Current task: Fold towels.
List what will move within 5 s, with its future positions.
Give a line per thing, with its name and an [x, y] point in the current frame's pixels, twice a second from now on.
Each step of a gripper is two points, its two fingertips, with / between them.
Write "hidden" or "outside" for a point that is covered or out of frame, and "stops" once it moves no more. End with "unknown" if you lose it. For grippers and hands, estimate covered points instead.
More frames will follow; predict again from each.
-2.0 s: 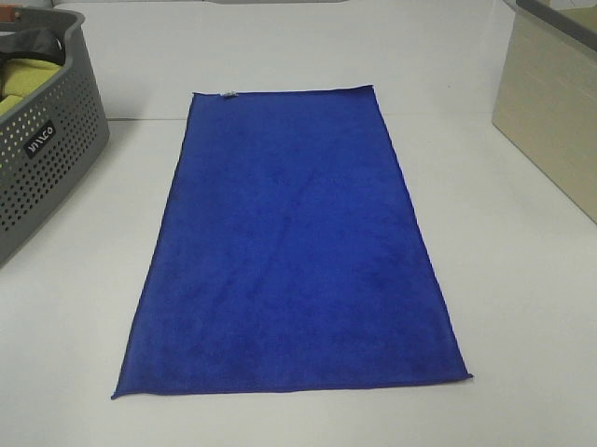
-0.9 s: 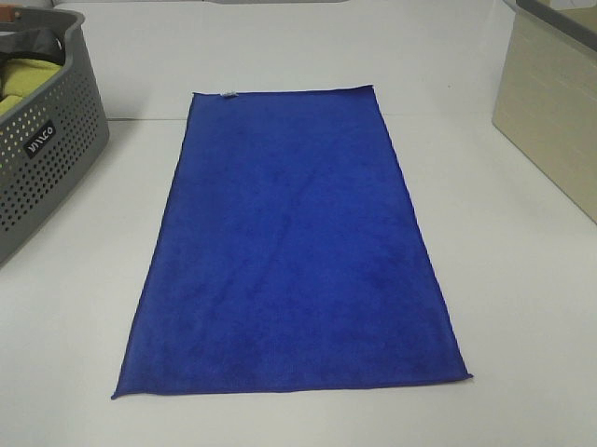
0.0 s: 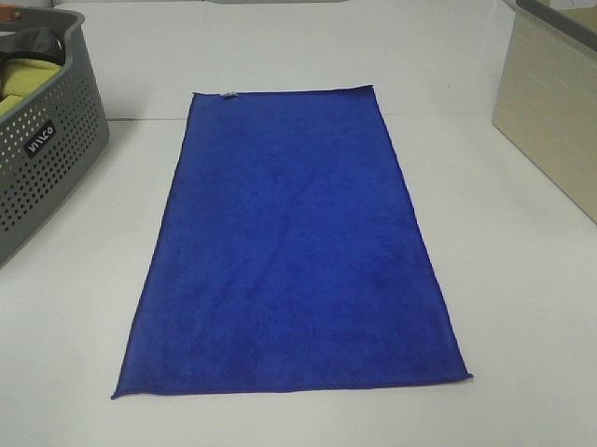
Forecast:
left gripper: outside outside outside outside outside outside outside [72, 275]/[23, 306] [123, 325]/[80, 354] [153, 335]/[113, 360] [196, 325]/[158, 344]
right gripper: outside outside outside outside outside outside outside [527, 301]/[578, 325] [468, 317]/[525, 337] [439, 327]/[488, 352] [412, 321]/[451, 350]

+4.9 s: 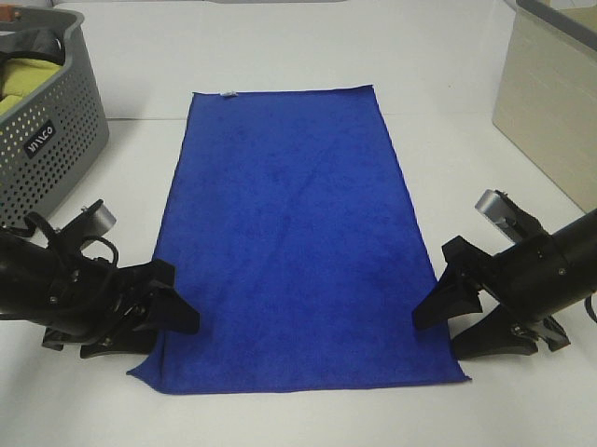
blue towel: [289, 250] [289, 250] [289, 250] [283, 271] [287, 293] [284, 242] [282, 207] [278, 184] [277, 175] stops
left gripper: [198, 324]/[157, 345] [185, 331]/[169, 341] [177, 335]/[173, 342] [146, 382]/[142, 391] [136, 417]/[131, 428] [151, 298]/[147, 306] [170, 184]/[166, 190] [175, 127]/[171, 133] [190, 111]/[182, 117] [204, 113]/[171, 125] [216, 122]/[173, 131]
right gripper: [414, 320]/[453, 350] [397, 327]/[437, 347] [411, 339]/[418, 345] [434, 368]/[440, 374] [457, 415]/[463, 424] [434, 287]/[440, 295] [403, 163]/[407, 168] [375, 111]/[379, 116] [360, 109]/[368, 114] [346, 113]/[382, 125] [346, 95]/[395, 109]

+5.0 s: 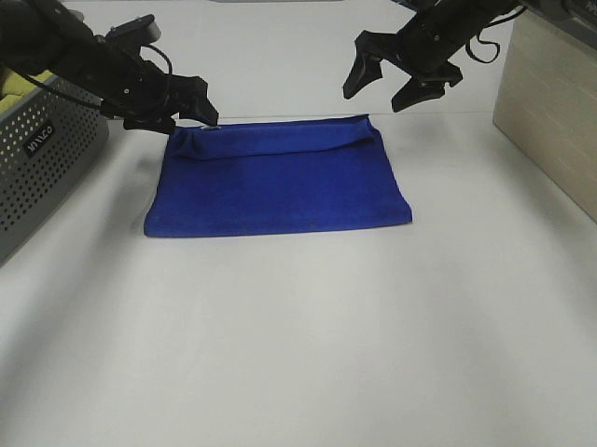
blue towel: [277, 179] [277, 179] [277, 179] [277, 179] [277, 179] [280, 181] [287, 206] [289, 212] [289, 192] [288, 182] [282, 172]
left gripper: [216, 122]/[173, 131] [213, 142]/[170, 158] [191, 183]/[142, 199] [184, 205]/[135, 221] [200, 203]/[154, 214] [193, 214]/[179, 217] [177, 245]/[173, 247] [173, 232]/[168, 235] [185, 178]/[180, 180] [188, 156]/[183, 158] [170, 147]/[165, 151]
right gripper: [346, 95]/[395, 109] [353, 106]/[402, 123] [375, 165]/[426, 178] [370, 192]/[419, 205] [357, 196]/[400, 200] [376, 203]/[389, 204] [406, 236]/[412, 236] [413, 237]/[418, 238] [402, 179]/[408, 181] [399, 160]/[405, 163] [401, 152]/[406, 155]

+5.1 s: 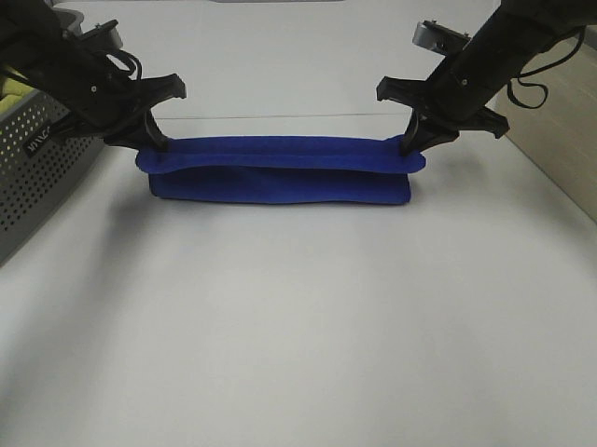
blue towel: [281, 170] [280, 175] [287, 185] [287, 185] [286, 185] [283, 185] [264, 176] [285, 170] [311, 180] stops
left gripper: [167, 146]/[162, 150] [170, 147]/[160, 153] [175, 163]/[142, 177] [179, 165]/[136, 180] [181, 170]/[166, 178] [178, 170]/[174, 175] [167, 134]/[162, 138] [246, 105]/[241, 108] [346, 121]/[325, 132] [359, 62]/[324, 83] [285, 14]/[248, 31]
right gripper: [401, 151]/[407, 154] [396, 164]/[404, 167] [390, 176]/[420, 180] [383, 162]/[439, 176] [384, 158]/[441, 171] [384, 156]/[441, 169] [384, 161]/[442, 173] [382, 160]/[440, 174] [392, 151]/[454, 165] [400, 136]/[462, 152] [311, 76]/[348, 119]

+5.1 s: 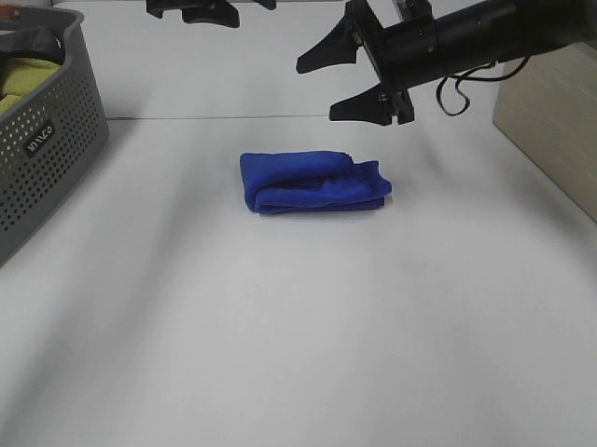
left gripper: [274, 7]/[238, 24] [272, 19]/[235, 35] [249, 23]/[209, 32] [196, 6]/[149, 10] [114, 13]/[54, 13] outside outside outside outside outside outside
right gripper: [298, 67]/[331, 115] [291, 137]/[316, 182] [289, 110]/[318, 154] [342, 96]/[392, 127] [445, 83]/[514, 96] outside outside outside outside outside outside

